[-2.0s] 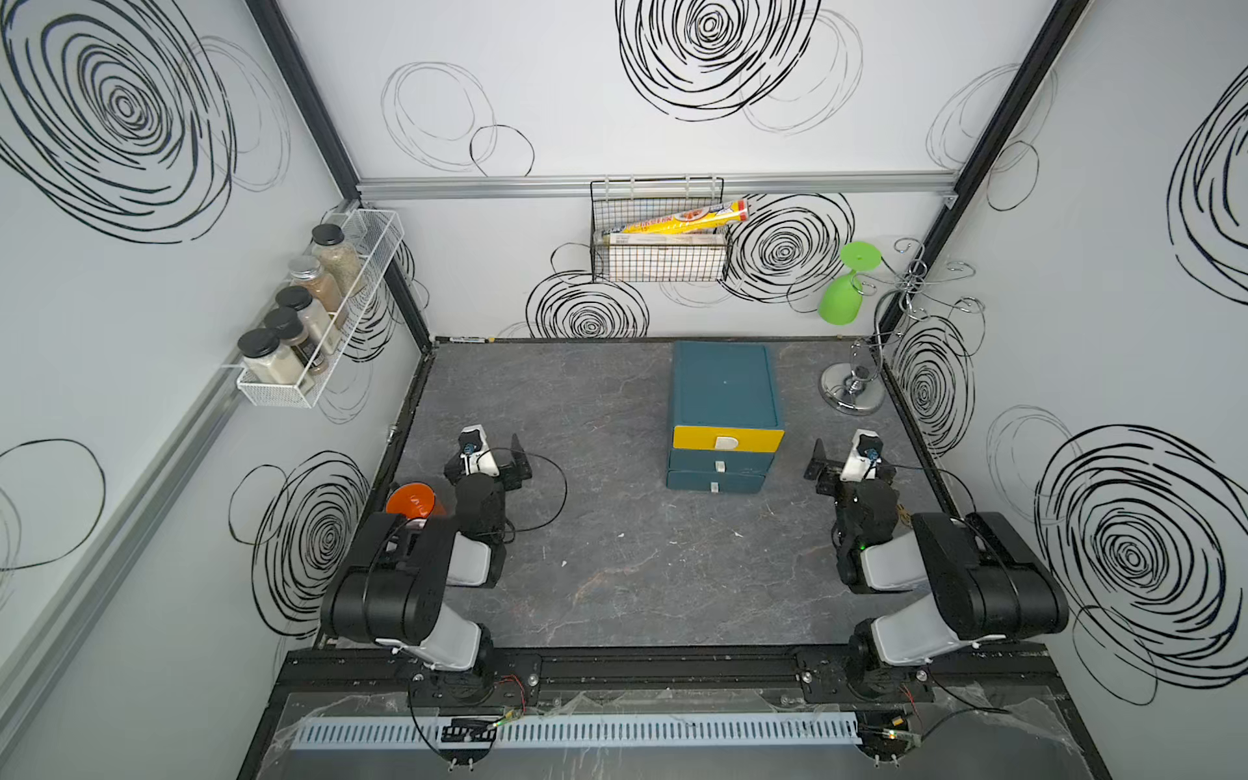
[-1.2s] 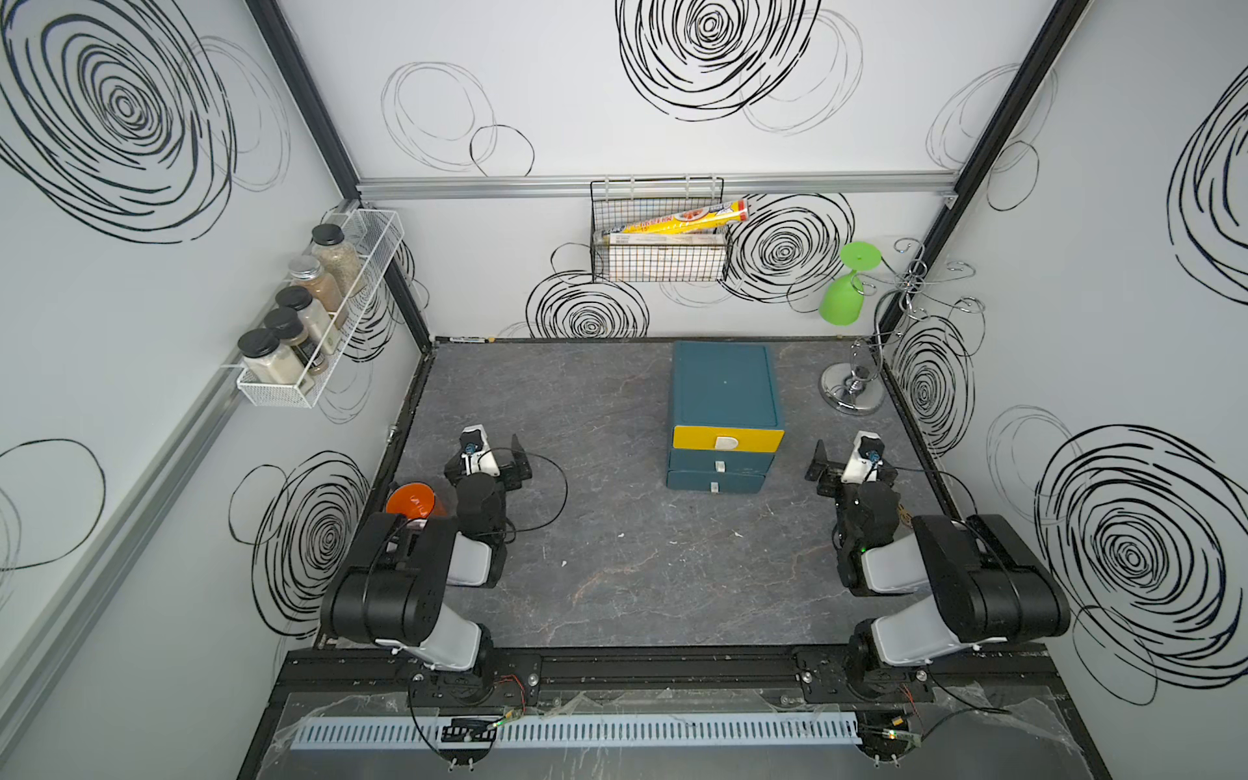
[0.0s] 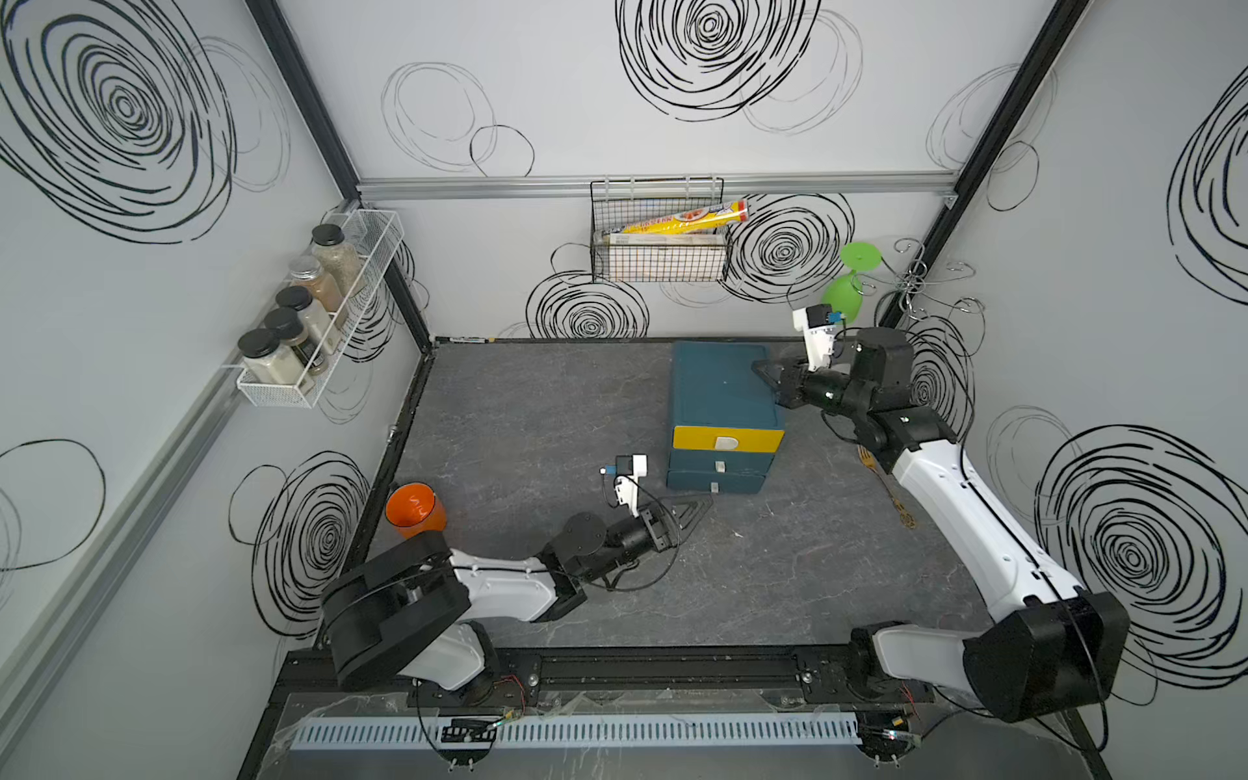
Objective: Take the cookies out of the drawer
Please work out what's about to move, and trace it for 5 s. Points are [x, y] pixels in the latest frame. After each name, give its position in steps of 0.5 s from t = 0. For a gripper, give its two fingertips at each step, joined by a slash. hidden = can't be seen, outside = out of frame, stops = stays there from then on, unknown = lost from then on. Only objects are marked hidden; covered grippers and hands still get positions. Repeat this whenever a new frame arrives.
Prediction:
robot's left gripper: [694, 499]/[709, 497] [713, 470]/[730, 457] [704, 466]/[728, 447] [709, 461]/[732, 439] [712, 451]/[732, 426] [721, 457]/[737, 432] [723, 443]/[737, 421] [727, 435]/[735, 422] [729, 447]/[736, 434] [729, 483]/[736, 473] [730, 497]/[739, 481]
robot's right gripper: [755, 364]/[755, 364] [740, 392]/[740, 392] stops

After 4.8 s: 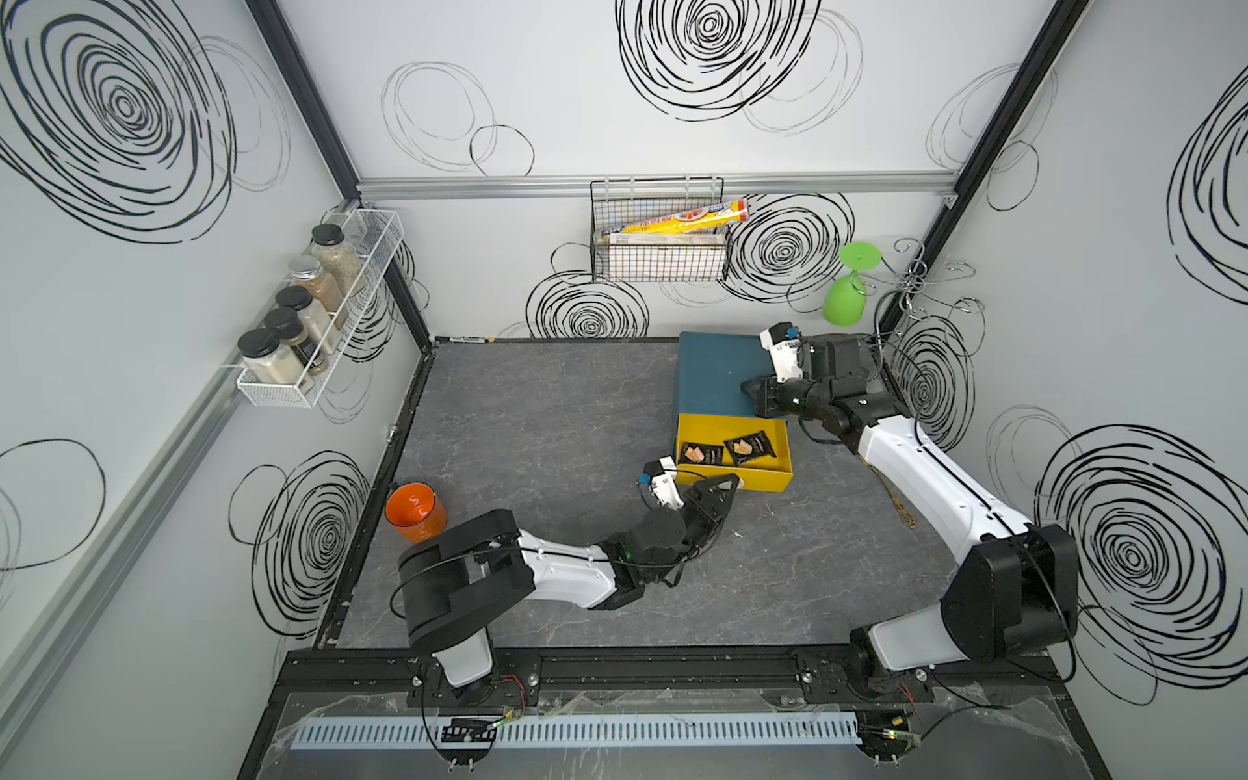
robot's left gripper: [731, 489]/[737, 479] [727, 514]/[747, 489] [698, 525]/[722, 503] [620, 445]/[657, 435] [607, 425]/[652, 423] [594, 417]/[638, 415] [592, 416]/[637, 414] [589, 412]/[633, 409] [601, 401]/[644, 400] [672, 347]/[692, 347] [724, 345]/[737, 346]
robot's right gripper: [745, 387]/[745, 387] [741, 387]/[757, 385] [745, 381]/[770, 374] [715, 407]/[737, 378] [709, 443]/[720, 411] [714, 464]/[723, 432] [704, 470]/[710, 438] [701, 444]/[703, 435] [702, 420]/[703, 419] [723, 420]/[728, 407] [742, 432]/[753, 413]

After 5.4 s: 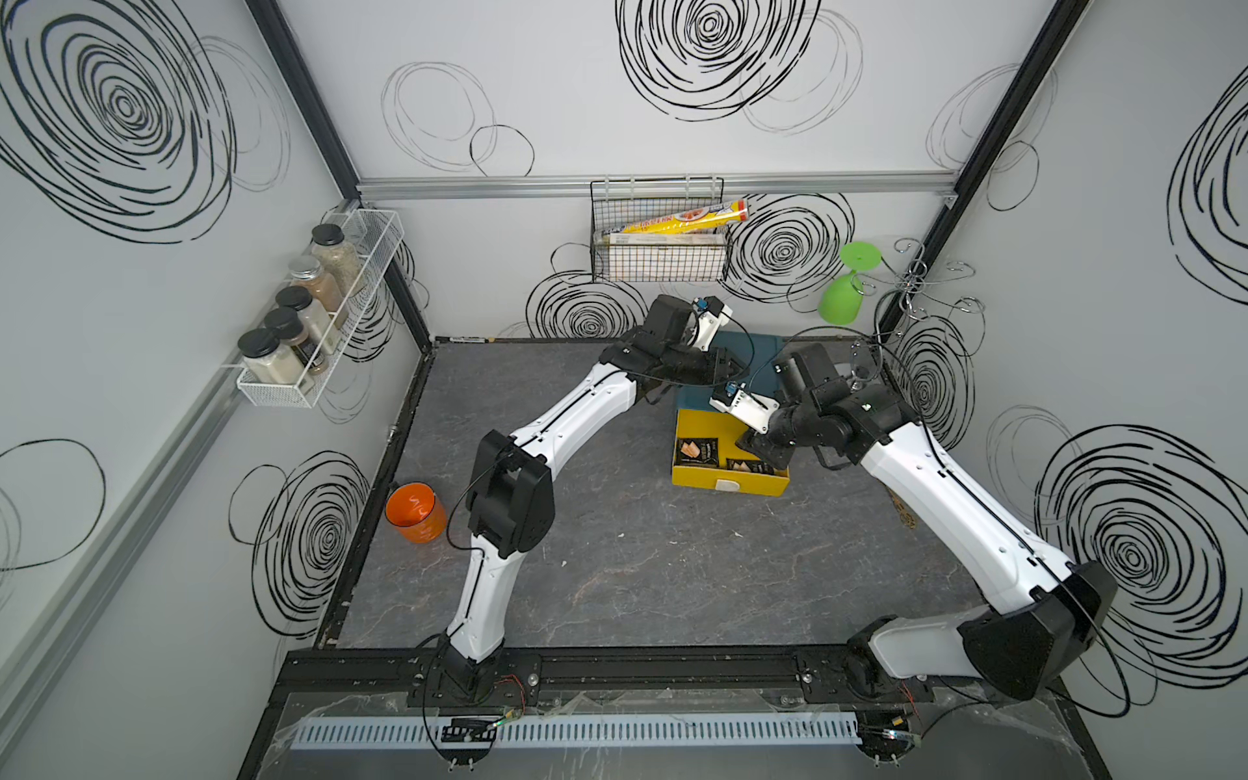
robot's right gripper: [739, 445]/[749, 425] [736, 455]/[749, 433] [742, 454]/[757, 428] [746, 467]/[760, 441] [752, 453]/[758, 441] [750, 433]/[751, 433] [752, 425]/[762, 410] [758, 437]/[770, 411] [758, 444]/[766, 417] [760, 458]/[768, 429] [761, 479]/[766, 450]

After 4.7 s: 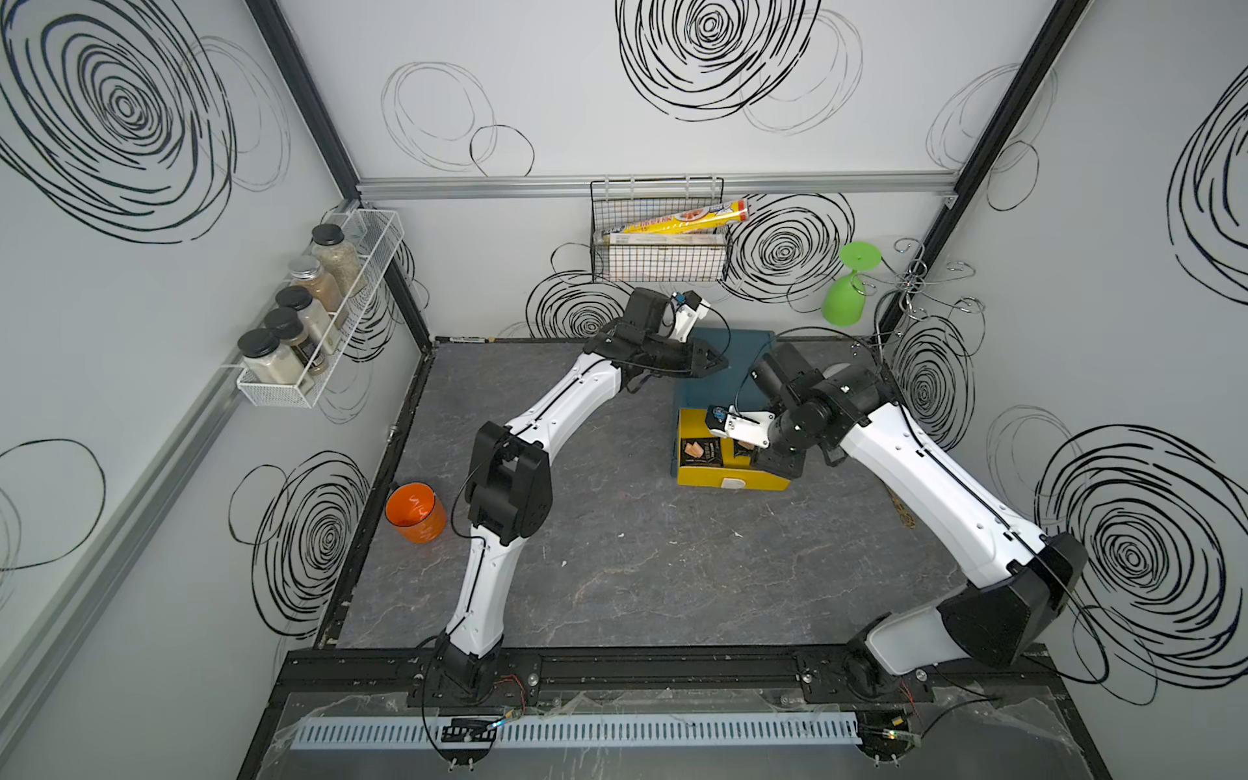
black cookie packet: [755, 445] hidden hidden hidden hidden hidden hidden hidden [815, 493] stops
robot's left gripper: [720, 364]/[728, 364] [720, 364]/[727, 364] [718, 363]/[725, 363] [718, 363]/[725, 363] [717, 362]/[724, 362] [711, 359]/[718, 358] [711, 359]/[718, 358] [711, 358]/[717, 358] [707, 355]/[718, 355] [685, 327]/[707, 327] [702, 379]/[725, 405]
robot's right gripper: [760, 468]/[767, 439] [759, 480]/[762, 452] [757, 472]/[759, 456] [756, 454]/[756, 453] [763, 436]/[763, 436] [794, 400]/[794, 399] [833, 416]/[833, 415] [818, 456]/[818, 455] [808, 455]/[827, 444] [834, 333]/[850, 330] [765, 367]/[765, 367]

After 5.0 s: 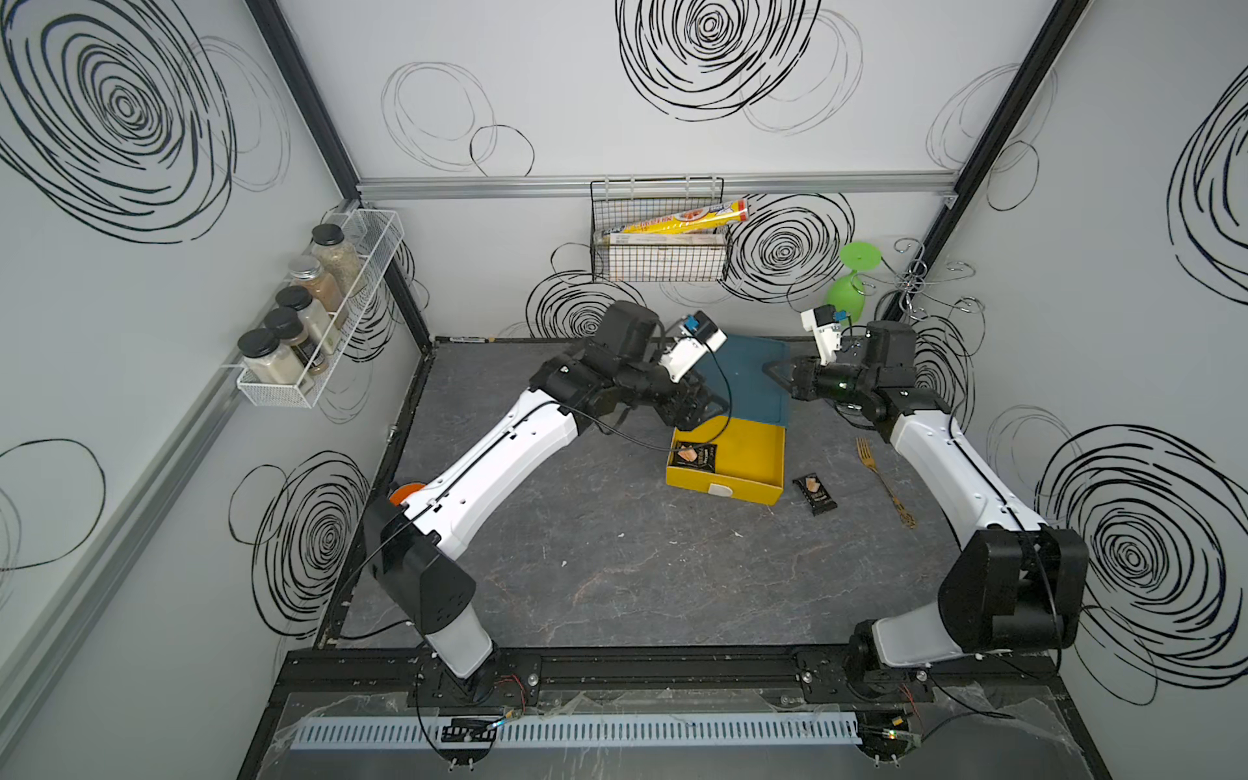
robot's left gripper: [702, 379]/[725, 405] [707, 407]/[726, 445] [707, 407]/[717, 458] [714, 421]/[717, 472] [709, 425]/[712, 472] [712, 431]/[715, 471] [715, 437]/[718, 478] [711, 448]/[713, 487] [719, 454]/[720, 480] [733, 457]/[734, 479] [738, 443]/[739, 465]
robot's right gripper: [765, 367]/[765, 367] [753, 374]/[753, 374] [741, 374]/[742, 374] [742, 368]/[742, 368] [734, 367]/[734, 367] [733, 367]/[733, 367] stops

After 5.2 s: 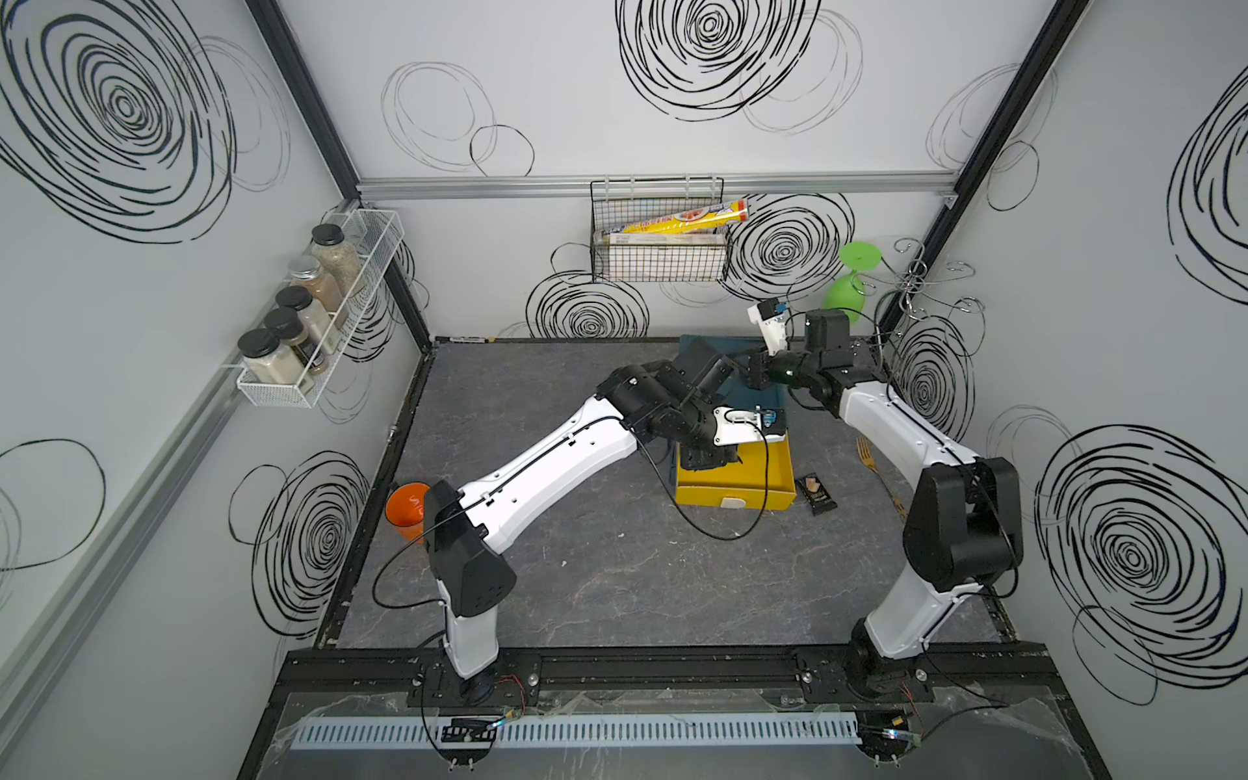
yellow drawer: [735, 464] [735, 464] [735, 464] [735, 464] [735, 464] [735, 464] [735, 464] [735, 445] [735, 431] stops
black cookie packet: hidden hidden hidden [622, 458] [649, 448] [649, 448] [649, 448] [649, 448] [649, 448] hidden [649, 448]
robot's left gripper: [733, 437]/[734, 459] [685, 381]/[691, 404] [617, 408]/[627, 424] [612, 433]/[627, 450] [606, 403]/[635, 427] [693, 540]/[694, 541] [716, 511]/[717, 512] [712, 458]/[714, 458] [717, 429]/[718, 429] [676, 352]/[718, 368] [712, 337]/[740, 350]
robot's right gripper: [727, 359]/[727, 359] [727, 359]/[727, 359] [728, 360]/[728, 360] [728, 360]/[728, 360] [728, 360]/[729, 360] [728, 361]/[728, 361] [727, 362]/[727, 362] [727, 362]/[727, 362] [728, 361]/[728, 361] [737, 368]/[743, 366] [767, 440]/[775, 441]

